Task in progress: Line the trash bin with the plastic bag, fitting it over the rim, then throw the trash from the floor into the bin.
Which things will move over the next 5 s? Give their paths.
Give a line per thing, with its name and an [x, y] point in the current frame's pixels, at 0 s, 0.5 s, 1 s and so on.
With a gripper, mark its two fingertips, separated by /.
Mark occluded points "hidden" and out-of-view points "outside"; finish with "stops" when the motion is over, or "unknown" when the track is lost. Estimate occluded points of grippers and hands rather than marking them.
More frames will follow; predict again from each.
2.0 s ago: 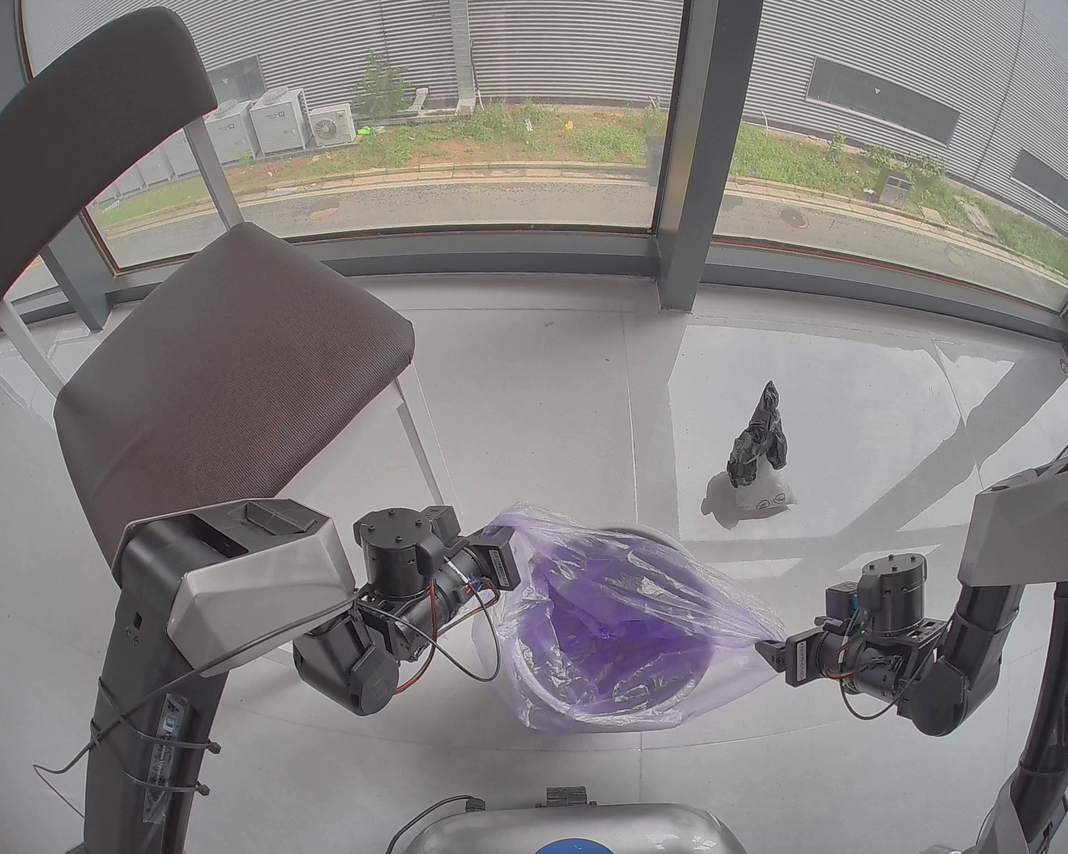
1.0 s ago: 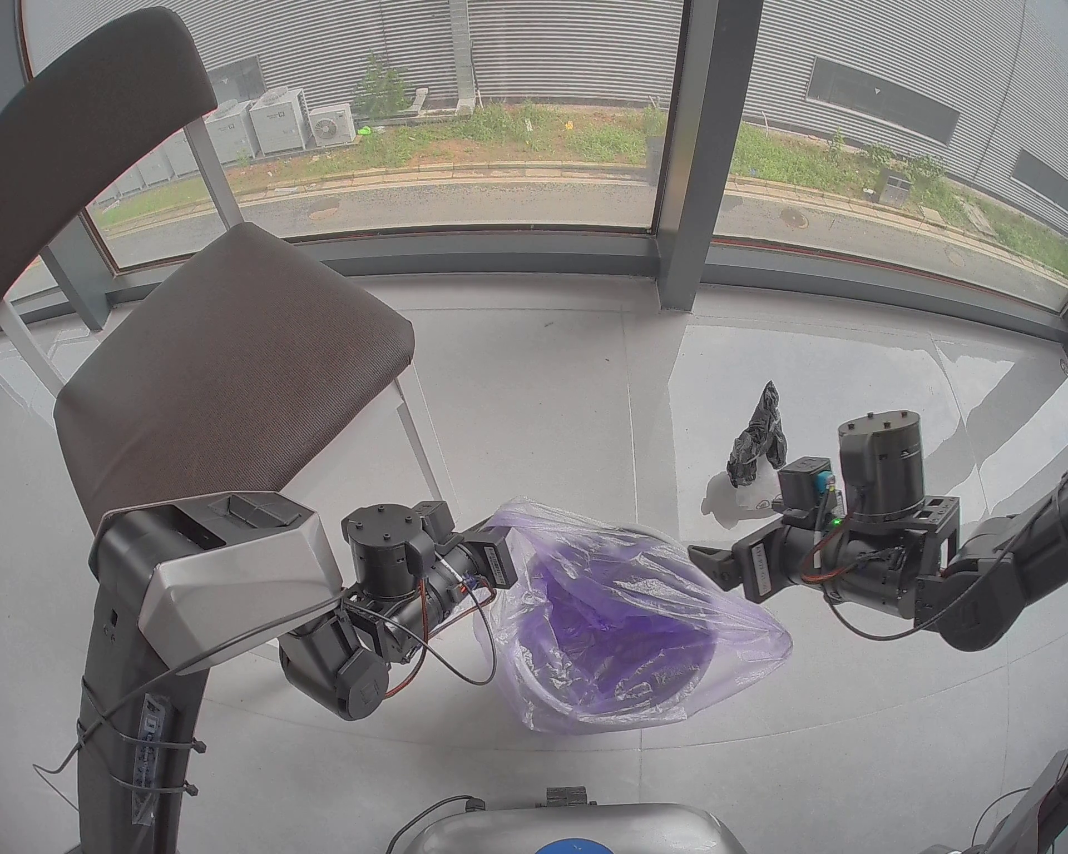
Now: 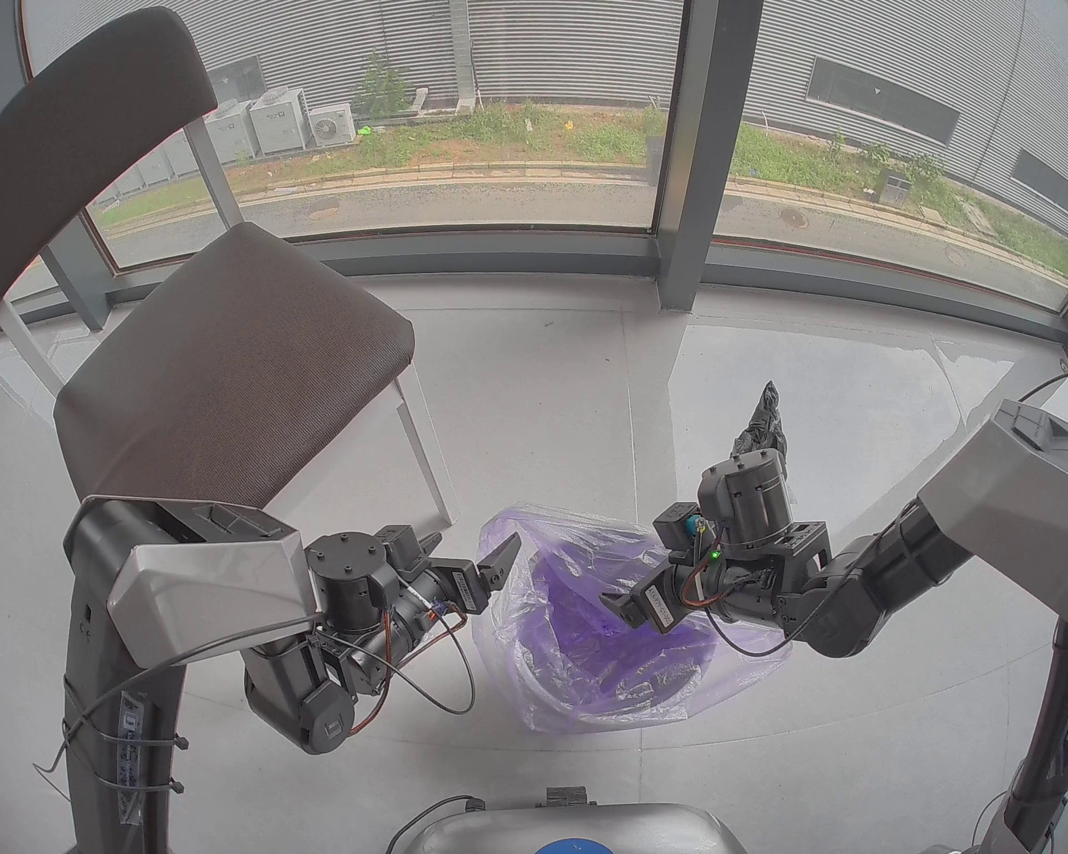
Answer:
robot's left gripper: [443, 542]/[518, 546] [436, 535]/[513, 538] [435, 531]/[513, 534] [429, 524]/[508, 527] [436, 514]/[515, 519] [452, 519]/[531, 538] [437, 524]/[510, 546] [449, 511]/[520, 531] [452, 508]/[523, 528] [460, 513]/[528, 534] [455, 518]/[521, 537]
robot's right gripper: [605, 598]/[672, 543] [602, 601]/[660, 551] [643, 550]/[646, 547] [654, 497]/[657, 495] [627, 499]/[685, 467] [645, 527]/[716, 483] [692, 557]/[759, 510] [704, 555]/[771, 510] [705, 547]/[771, 507] [706, 553]/[769, 518] [712, 557]/[774, 524]

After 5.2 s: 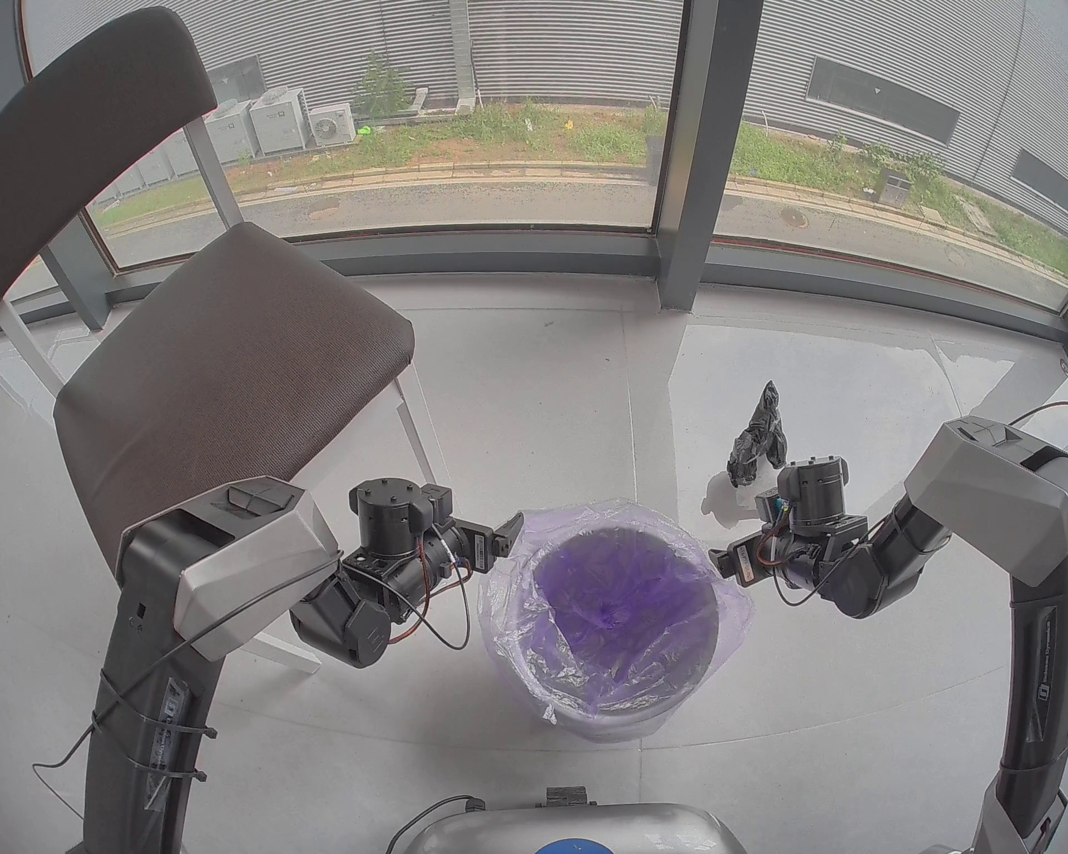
robot's left gripper: [451, 506]/[520, 525] [442, 475]/[517, 493] [418, 422]/[502, 435] [362, 397]/[450, 402] [352, 389]/[439, 391] [353, 388]/[438, 387] [364, 391]/[448, 390] [374, 386]/[459, 385] [382, 374]/[470, 373] [440, 452]/[530, 465] [461, 509]/[545, 530]
robot's right gripper: [713, 555]/[777, 528] [730, 505]/[800, 493] [851, 420]/[914, 443] [968, 409]/[1021, 449] [998, 401]/[1048, 445] [997, 400]/[1048, 443] [956, 396]/[1013, 431] [934, 387]/[998, 411] [856, 391]/[930, 405] [795, 506]/[873, 491] [790, 560]/[867, 538]

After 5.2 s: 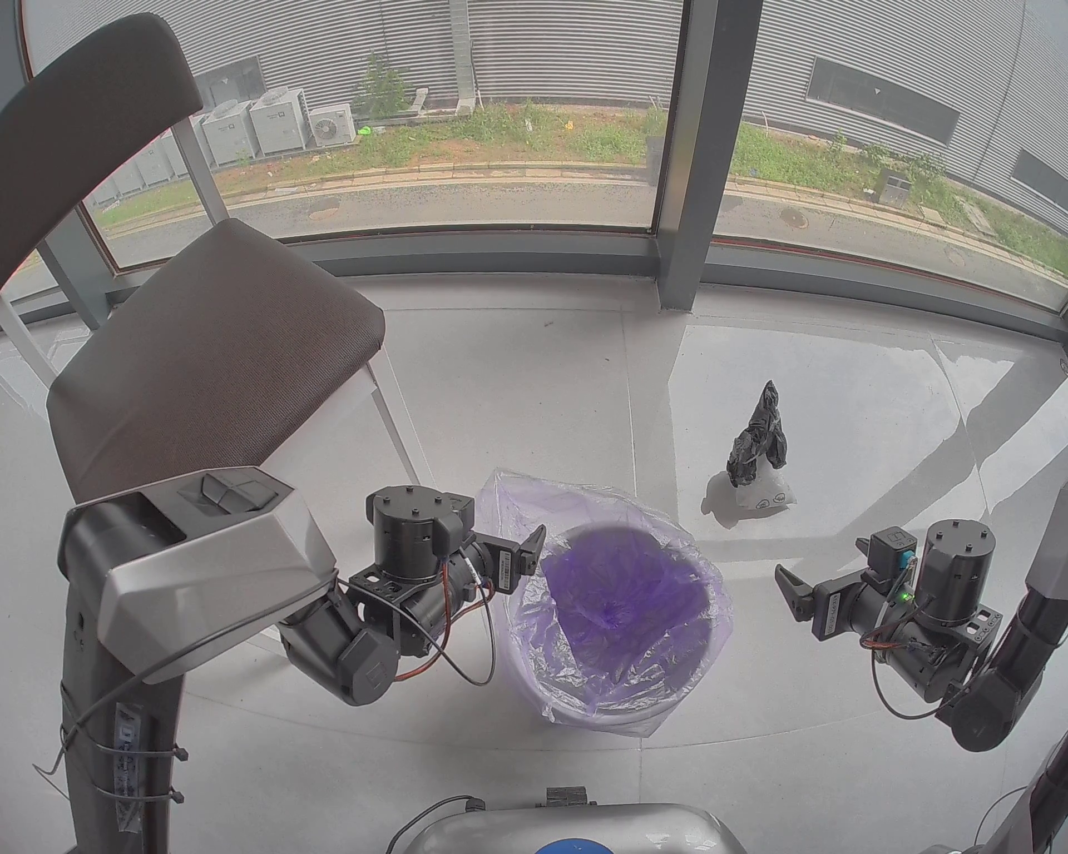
purple plastic bag: [601, 602] [601, 602] [601, 602] [609, 608] [631, 623] [638, 628] [639, 629] [639, 629] [639, 629] [636, 629] [630, 632]
round trash bin: [609, 624] [609, 624] [609, 624] [612, 626] [625, 635] stops
robot's left gripper: [461, 515]/[542, 536] [449, 509]/[527, 521] [424, 521]/[504, 533] [422, 537]/[500, 549] [457, 551]/[532, 565] [461, 560]/[533, 570] [431, 561]/[507, 566] [467, 653]/[549, 677] [480, 652]/[561, 673] [463, 647]/[541, 667] [439, 648]/[515, 666]
robot's right gripper: [780, 572]/[856, 549] [736, 628]/[811, 599] [680, 556]/[755, 543] [630, 510]/[704, 497] [645, 516]/[714, 503] [656, 493]/[723, 483] [670, 492]/[741, 481] [725, 562]/[799, 539] [744, 588]/[818, 561] stops

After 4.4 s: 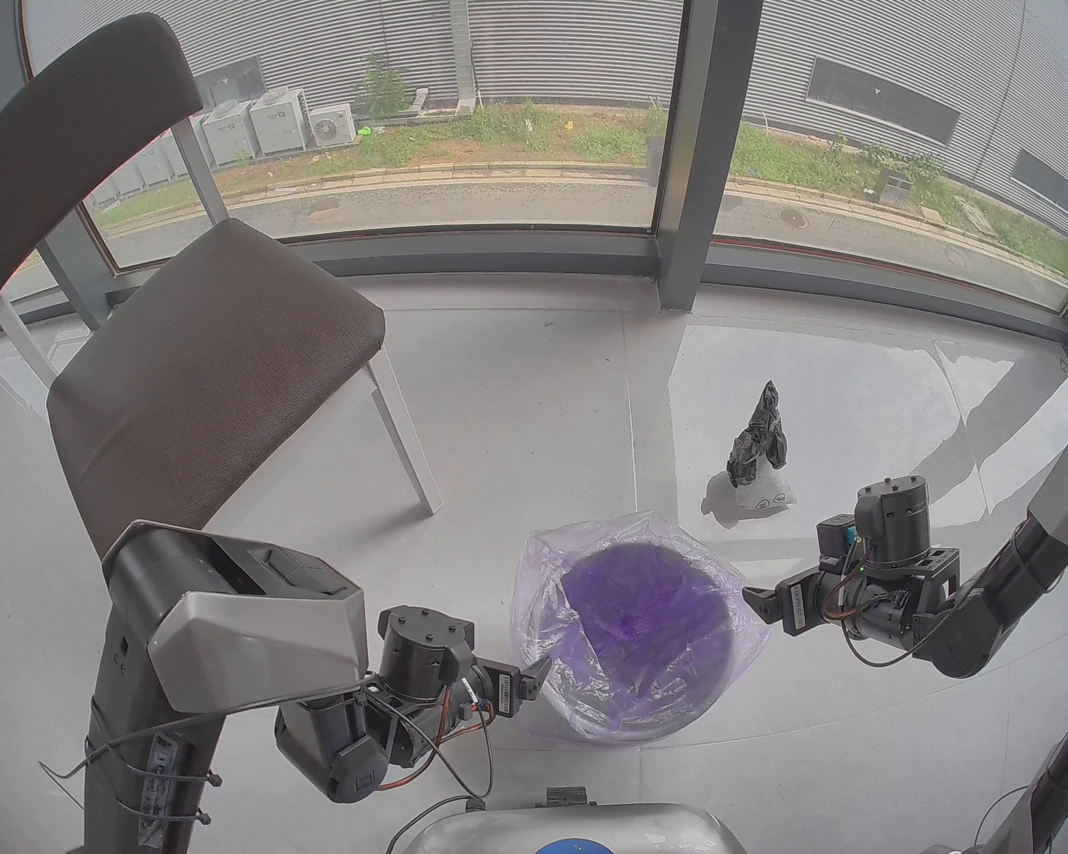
purple plastic bag: [637, 629] [629, 632] [632, 633] [633, 634] [633, 633] [632, 632] [632, 632] [627, 630] [619, 628] [611, 622] [610, 622]
round trash bin: [631, 639] [631, 639] [631, 639] [631, 639] [631, 639] [631, 639] [631, 639] [626, 637] [619, 633] [613, 628] [612, 627]
robot's left gripper: [469, 646]/[548, 666] [440, 648]/[518, 665] [447, 648]/[522, 664] [453, 643]/[523, 661] [446, 625]/[518, 644] [437, 621]/[511, 643] [437, 613]/[515, 636] [432, 605]/[510, 627] [431, 596]/[510, 619] [428, 589]/[508, 610] [415, 577]/[496, 597]
robot's right gripper: [747, 593]/[820, 564] [741, 591]/[814, 559] [753, 606]/[825, 571] [775, 600]/[844, 566] [780, 623]/[846, 586] [762, 639]/[825, 600] [749, 654]/[811, 607] [741, 664]/[803, 610] [720, 649]/[782, 609] [694, 632]/[752, 596] [738, 602]/[800, 567]

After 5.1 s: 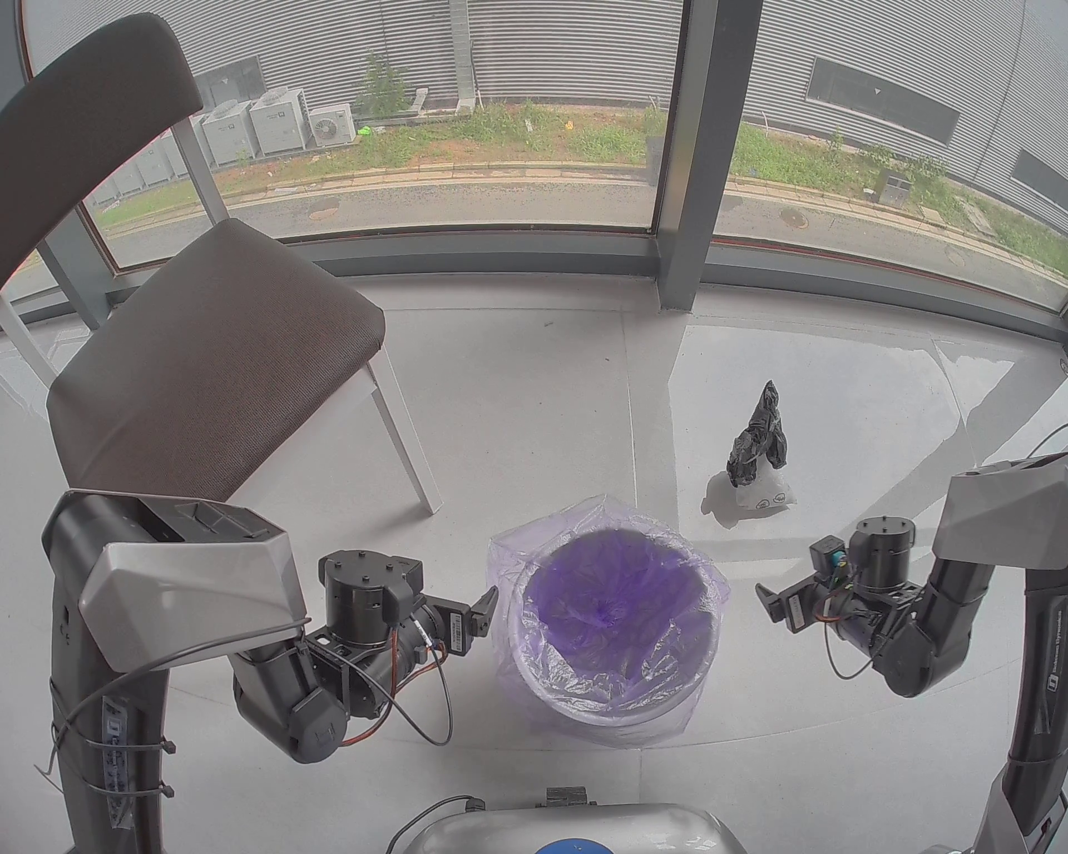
robot's left gripper: [414, 578]/[495, 598] [435, 554]/[509, 568] [438, 562]/[510, 577] [399, 549]/[481, 565] [397, 559]/[486, 577] [405, 555]/[502, 575] [412, 615]/[502, 656] [431, 652]/[494, 714] [477, 655]/[527, 719] [512, 664]/[535, 695] [501, 650]/[504, 653]
robot's right gripper: [757, 592]/[820, 558] [813, 569]/[879, 542] [836, 553]/[900, 539] [837, 544]/[903, 527] [849, 528]/[914, 510] [861, 512]/[926, 494] [858, 523]/[926, 500] [854, 566]/[923, 536] [842, 569]/[914, 532] stops

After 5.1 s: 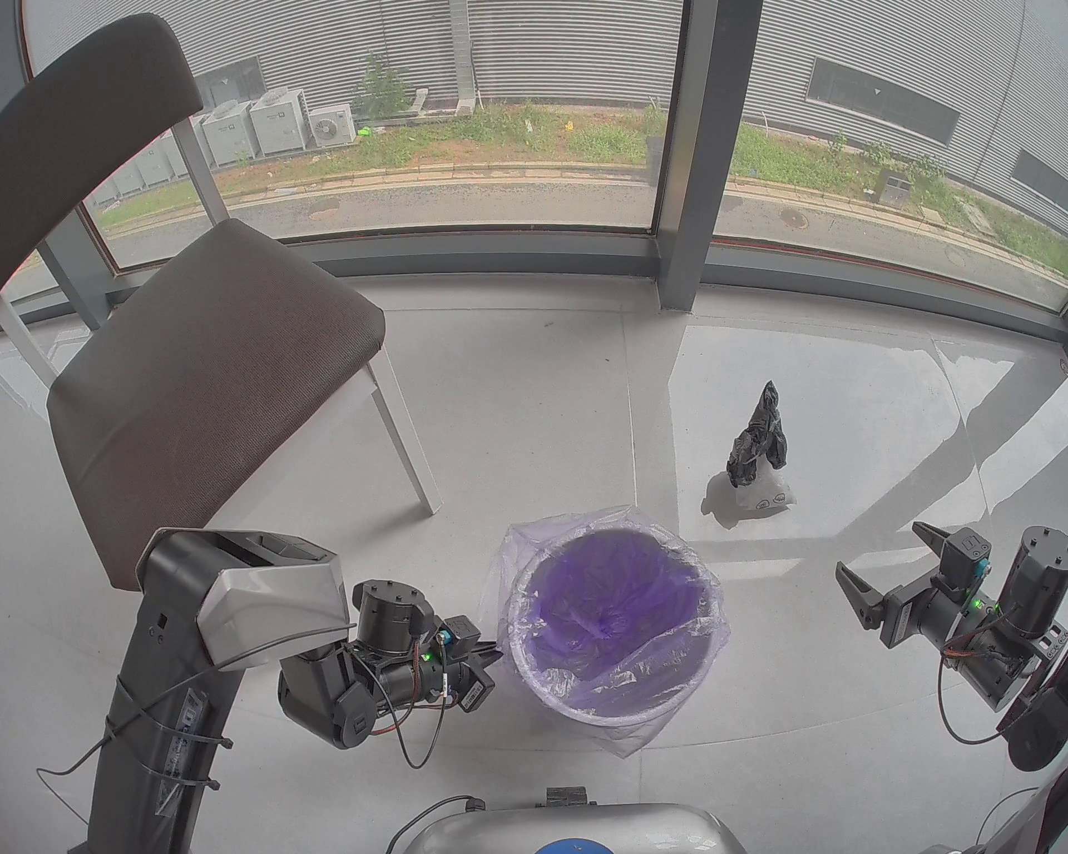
robot's left gripper: [500, 653]/[503, 655] [509, 639]/[511, 642] [482, 618]/[526, 675] [438, 589]/[483, 649] [466, 595]/[508, 651] [440, 583]/[486, 639] [397, 568]/[454, 636] [386, 460]/[475, 531] [272, 309]/[382, 341] [214, 272]/[324, 287] [194, 296]/[299, 301]
robot's right gripper: [839, 570]/[912, 533] [839, 569]/[912, 532] [841, 567]/[913, 530] [847, 556]/[920, 519] [853, 548]/[927, 511] [854, 547]/[928, 509] [861, 540]/[936, 505] [866, 532]/[940, 499] [873, 378]/[950, 365] [884, 241]/[954, 242] [871, 202]/[940, 214]

